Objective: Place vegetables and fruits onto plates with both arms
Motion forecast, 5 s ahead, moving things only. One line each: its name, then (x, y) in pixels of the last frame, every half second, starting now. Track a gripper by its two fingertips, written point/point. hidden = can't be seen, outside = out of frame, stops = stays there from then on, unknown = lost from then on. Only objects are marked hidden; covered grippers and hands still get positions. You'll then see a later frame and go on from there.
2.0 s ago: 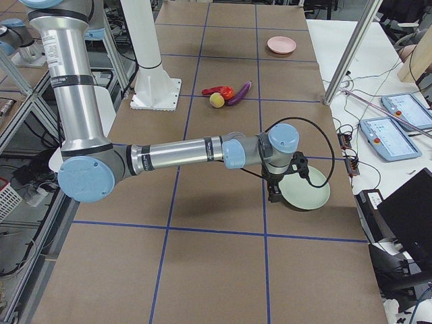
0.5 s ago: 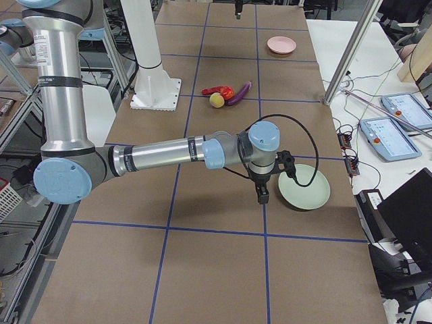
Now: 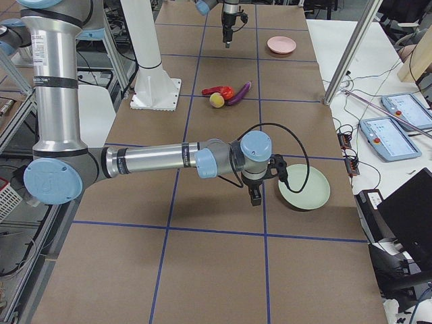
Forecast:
red chili pepper: (213, 90) (213, 90) (213, 90) (213, 91) (218, 87) (238, 72) (258, 57) (274, 45) (282, 46) stops
yellow-pink peach: (217, 100) (217, 100) (217, 100) (217, 100) (217, 101) (215, 103) (213, 105) (211, 107) hidden hidden hidden
robot's left gripper: (225, 44)/(227, 49) (220, 72)/(222, 80) (215, 83)/(216, 92) (214, 88)/(215, 96) (215, 92)/(215, 96) (224, 73)/(224, 76) (251, 50)/(252, 53) (276, 43)/(279, 45) (282, 39)/(284, 41) (284, 33)/(291, 39) (285, 36)/(294, 40)
robot's right gripper: (249, 179)/(254, 201) (246, 176)/(251, 198) (245, 176)/(250, 198) (245, 176)/(249, 198) (244, 175)/(249, 197) (246, 172)/(250, 194) (253, 155)/(256, 176) (251, 138)/(253, 157) (249, 124)/(250, 142) (246, 95)/(244, 110) (243, 88)/(239, 102)

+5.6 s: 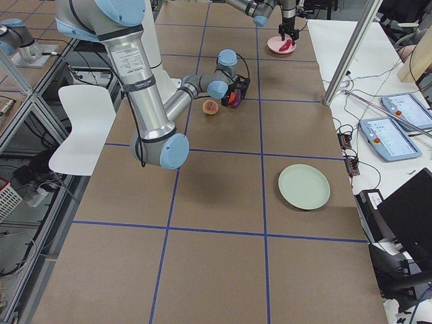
yellow-pink peach: (211, 107) (211, 107) (211, 107) (211, 107) (211, 107) (219, 106) (242, 114) (270, 131) (293, 146) (295, 159) (298, 171)
purple eggplant: (239, 94) (239, 94) (239, 94) (239, 94) (239, 94) (239, 94) (239, 94) (239, 94) (241, 92) (248, 86) (256, 79)
robot's left gripper: (283, 41)/(292, 45) (281, 45)/(291, 49) (280, 46)/(290, 50) (279, 47)/(289, 52) (279, 48)/(289, 52) (270, 57)/(282, 59) (252, 69)/(266, 71) (236, 85)/(250, 87) (235, 92)/(248, 94) (236, 94)/(245, 96) (246, 88)/(252, 89)
robot's right gripper: (232, 93)/(226, 106) (226, 97)/(220, 109) (218, 100)/(213, 111) (214, 101)/(209, 112) (212, 102)/(207, 111) (217, 98)/(212, 108) (247, 102)/(241, 113) (281, 121)/(276, 132) (296, 140)/(291, 152) (302, 152)/(298, 164) (302, 165)/(298, 177)

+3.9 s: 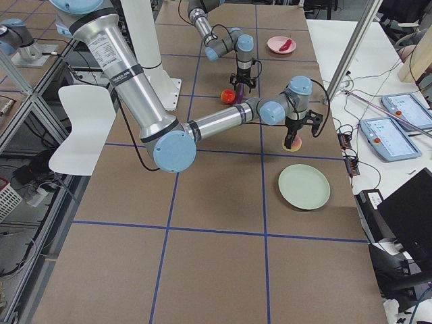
yellow-pink peach: (292, 143) (295, 156) (297, 168) (298, 177) (293, 179) (291, 181) (291, 181) stops
purple eggplant: (239, 94) (246, 87) (254, 81) (262, 71) (273, 51) (278, 43) (280, 42) (281, 41) stops
robot's left gripper: (236, 91)/(250, 93) (235, 93)/(246, 95) (242, 92)/(247, 93) (265, 69)/(270, 70) (278, 47)/(282, 49) (282, 36)/(286, 39) (279, 35)/(283, 38) (277, 33)/(285, 39) (280, 33)/(289, 38) (279, 34)/(288, 39) (267, 30)/(275, 34)
robot's right gripper: (293, 136)/(288, 147) (301, 150)/(297, 162) (303, 163)/(298, 174) (301, 167)/(296, 181) (303, 156)/(299, 172) (292, 130)/(288, 145) (274, 111)/(269, 126) (252, 93)/(245, 107) (235, 88)/(228, 100) (227, 87)/(220, 99) (226, 88)/(219, 100)

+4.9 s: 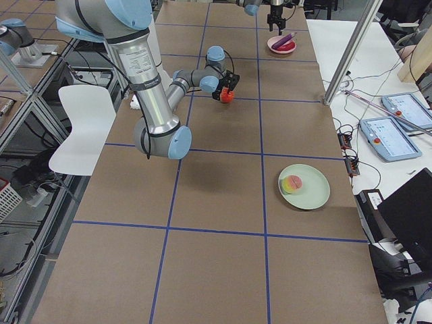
round red fruit: (227, 96) (227, 96) (227, 96) (227, 97) (227, 98) (241, 103) (262, 111) (284, 130) (305, 157) (313, 172) (312, 178)
robot's left gripper: (270, 32)/(278, 35) (256, 24)/(261, 27) (252, 21)/(256, 24) (250, 20)/(254, 24) stops
robot's right gripper: (226, 88)/(219, 99) (226, 88)/(219, 100) (228, 87)/(220, 99) (230, 86)/(222, 98) (230, 90)/(223, 102) (233, 91)/(226, 101) (256, 96)/(250, 106) (292, 128)/(287, 139) (312, 155)/(307, 167) (314, 171)/(310, 182) (316, 171)/(312, 185)

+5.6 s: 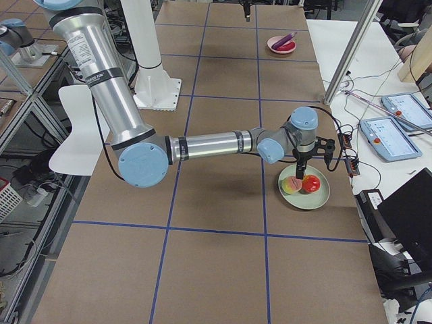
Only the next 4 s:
robot's left gripper: (246, 19)/(247, 22) (242, 9)/(240, 15) (237, 4)/(235, 10) (235, 2)/(234, 7) (235, 1)/(234, 7) (235, 1)/(234, 7) (236, 1)/(235, 7) stops
robot's right gripper: (304, 159)/(300, 178) (276, 168)/(276, 188) (248, 183)/(250, 205) (236, 182)/(237, 204) (237, 179)/(238, 201) (240, 177)/(241, 199) (241, 176)/(243, 197) (243, 175)/(245, 196) (246, 174)/(248, 196)

